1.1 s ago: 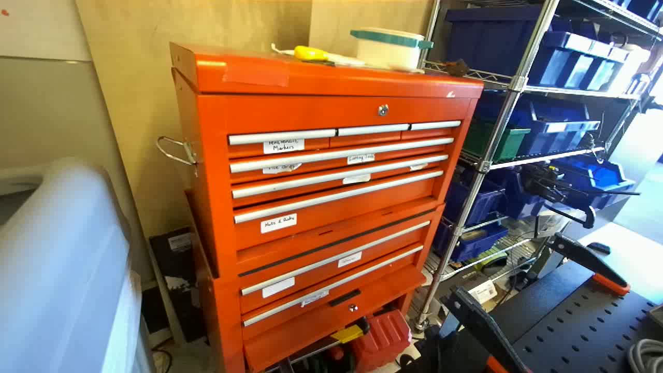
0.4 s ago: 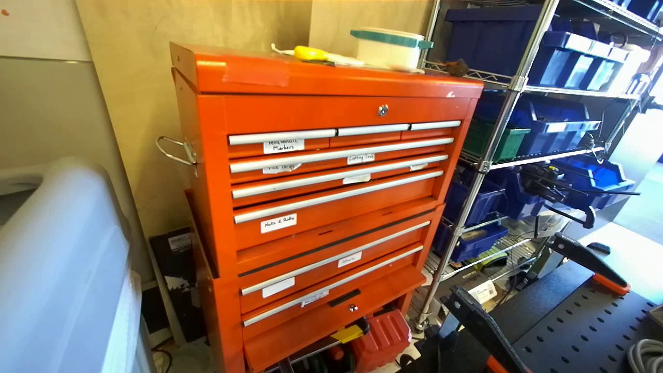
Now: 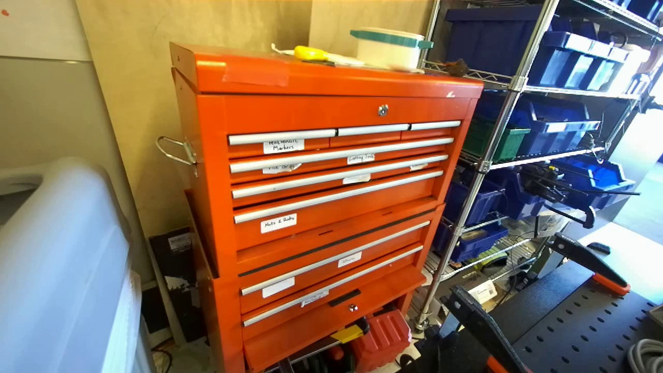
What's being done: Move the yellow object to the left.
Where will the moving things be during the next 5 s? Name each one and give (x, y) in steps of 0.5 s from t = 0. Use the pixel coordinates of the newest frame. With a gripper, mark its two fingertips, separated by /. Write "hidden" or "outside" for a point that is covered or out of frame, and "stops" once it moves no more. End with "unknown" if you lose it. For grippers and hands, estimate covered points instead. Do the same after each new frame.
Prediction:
yellow plastic object: (311, 53) (311, 53) (311, 53) (311, 53) (311, 53) (311, 53) (311, 53) (312, 53) (298, 49) (264, 46) (230, 42)
black robot gripper: outside outside (509, 45)/(588, 60) (422, 39)/(493, 57) (356, 31)/(417, 54) (314, 37)/(367, 61) (304, 48)/(339, 67) (308, 48)/(325, 60) (295, 45)/(312, 55) (260, 40)/(280, 52) (224, 36)/(249, 49)

